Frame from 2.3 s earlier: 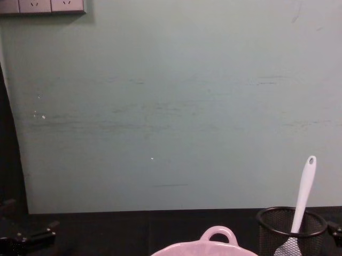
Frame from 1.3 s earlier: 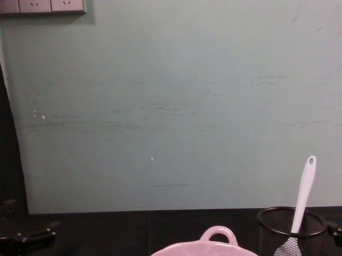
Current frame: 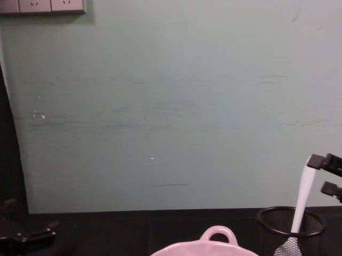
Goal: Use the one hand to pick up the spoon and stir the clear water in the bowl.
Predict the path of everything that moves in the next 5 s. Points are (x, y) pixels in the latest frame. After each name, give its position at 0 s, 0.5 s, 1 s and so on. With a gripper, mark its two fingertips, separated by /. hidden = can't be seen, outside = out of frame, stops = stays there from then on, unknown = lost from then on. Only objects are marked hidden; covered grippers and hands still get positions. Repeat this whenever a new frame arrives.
white silicone spatula: (297, 223) (297, 223) (297, 223) (298, 220) (296, 183) (294, 151) (294, 146) (287, 130) (220, 147) (196, 197) (190, 214)
robot's right gripper: (310, 160)/(324, 185) (289, 159)/(303, 181) (291, 161)/(300, 174) (300, 166)/(303, 169) (290, 130)/(294, 130) (282, 85)/(285, 84) (282, 87)/(286, 86) (277, 68)/(280, 68) (212, 85)/(216, 84) (185, 145)/(189, 144) (172, 164)/(176, 162)

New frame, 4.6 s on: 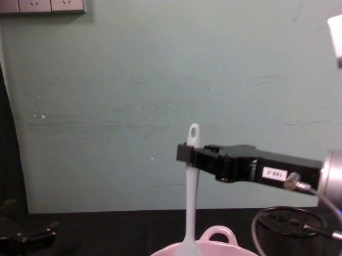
white silicone spatula: (191, 207) (190, 216) (217, 214) (180, 221) (198, 213) (222, 211) (204, 213) (198, 213) (213, 218) (181, 220) (200, 210)
robot's right gripper: (180, 152)/(184, 150) (178, 162)/(182, 160) (204, 162)/(208, 159) (170, 164)/(175, 162) (191, 158)/(195, 157) (208, 158)/(212, 156) (167, 159)/(172, 157) (192, 157)/(196, 157) (207, 159)/(212, 157) (161, 163)/(166, 160) (191, 156)/(195, 155)

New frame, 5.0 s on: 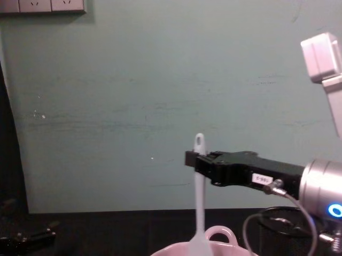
white silicone spatula: (200, 210) (212, 213) (194, 216) (200, 214) (208, 215) (183, 221) (207, 212) (204, 221) (178, 219) (211, 207) (205, 218)
robot's right gripper: (191, 156)/(195, 155) (198, 160)/(203, 158) (162, 161)/(167, 159) (197, 157)/(201, 156) (206, 160)/(211, 158) (159, 164)/(164, 162) (197, 159)/(202, 158) (199, 163)/(203, 160) (160, 161)/(165, 160) (205, 152)/(210, 151) (200, 161)/(204, 160)

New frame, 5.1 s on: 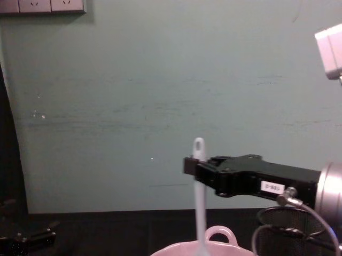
white silicone spatula: (201, 222) (184, 190) (256, 144) (296, 165) (289, 198) (290, 212) (295, 217) (301, 223) stops
robot's right gripper: (188, 164)/(193, 162) (174, 128)/(179, 127) (272, 69)/(276, 69) (294, 108)/(297, 109) (289, 144)/(292, 145) (288, 159)/(291, 160) (285, 170)/(299, 173) (291, 186)/(318, 192) (330, 192)/outside (335, 206)/outside (337, 230)/outside

